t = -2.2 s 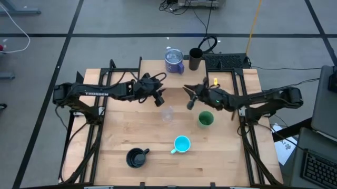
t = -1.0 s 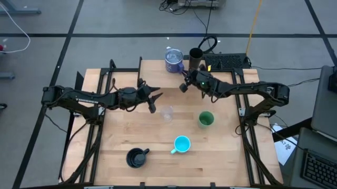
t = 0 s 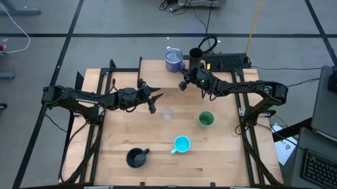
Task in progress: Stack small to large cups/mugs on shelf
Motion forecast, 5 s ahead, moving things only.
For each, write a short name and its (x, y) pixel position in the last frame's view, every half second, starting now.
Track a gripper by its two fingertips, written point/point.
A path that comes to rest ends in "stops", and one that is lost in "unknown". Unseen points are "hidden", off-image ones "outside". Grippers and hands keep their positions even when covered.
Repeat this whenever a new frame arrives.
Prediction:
robot's left gripper: (161, 89)/(163, 94) (161, 89)/(163, 94) (161, 89)/(163, 94) (161, 90)/(163, 94) (162, 96)/(164, 101) (161, 102)/(162, 107) (160, 107)/(161, 112) (158, 116)/(159, 122) (157, 123)/(158, 129) (166, 133)/(167, 139) (168, 144)/(169, 151)
robot's right gripper: (181, 70)/(181, 69) (182, 68)/(183, 67) (183, 66)/(183, 66) (185, 76)/(186, 75) (198, 95)/(199, 94) (201, 107)/(201, 105) (200, 117)/(200, 115) (200, 123)/(200, 121) (201, 130)/(201, 128) (203, 134)/(203, 133) (204, 135)/(204, 133)

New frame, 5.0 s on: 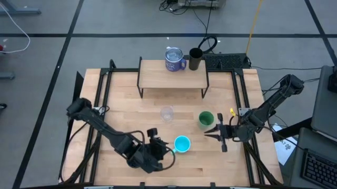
robot's left gripper: (168, 144)/(169, 151) (166, 149)/(168, 157) (160, 147)/(161, 155) (158, 149)/(159, 158) (166, 147)/(169, 159) (172, 149)/(175, 158) (172, 144)/(175, 152) (171, 145)/(172, 148) (173, 145)/(173, 149) (177, 145)/(177, 150) (177, 146)/(178, 150)

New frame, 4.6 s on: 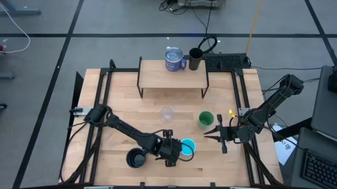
turquoise mug: (186, 147) (186, 147) (186, 148) (187, 149) (187, 149) (187, 149) (187, 148) (181, 127) (174, 100) (162, 76) (153, 63)
robot's left gripper: (177, 145)/(178, 150) (178, 146)/(178, 150) (178, 148)/(178, 150) (179, 150)/(179, 154) (179, 149)/(179, 152) (179, 148)/(179, 152) (180, 147)/(180, 149) (179, 136)/(179, 138) (168, 105)/(168, 107) (155, 78)/(156, 80) (145, 66)/(146, 67)

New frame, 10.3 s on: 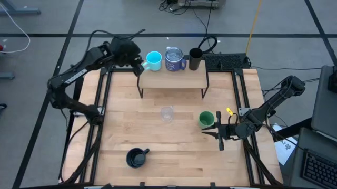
robot's left gripper: (140, 56)/(144, 61) (144, 65)/(147, 70) (146, 73)/(148, 79) (147, 86)/(150, 92) (151, 97)/(153, 102) (153, 101)/(155, 107) (159, 105)/(160, 111) (162, 111)/(163, 117) (164, 113)/(165, 120) (163, 118)/(163, 125) (163, 119)/(163, 125)
robot's right gripper: (202, 132)/(201, 130) (202, 132)/(202, 130) (202, 132)/(202, 130) (202, 132)/(202, 130) (201, 129)/(201, 127) (203, 124)/(203, 122) (206, 126)/(206, 124) (208, 131)/(208, 128) (207, 128)/(207, 122) (208, 129)/(208, 122) (208, 126)/(208, 121)

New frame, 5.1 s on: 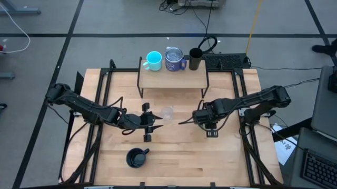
green cup: hidden hidden hidden (200, 107) (193, 92) (192, 81) (193, 78) stops
robot's right gripper: (208, 125)/(208, 122) (207, 124)/(207, 123) (205, 122)/(205, 122) (204, 110)/(204, 110) (195, 95)/(195, 95) (195, 84)/(195, 84) (198, 77)/(198, 77) stops

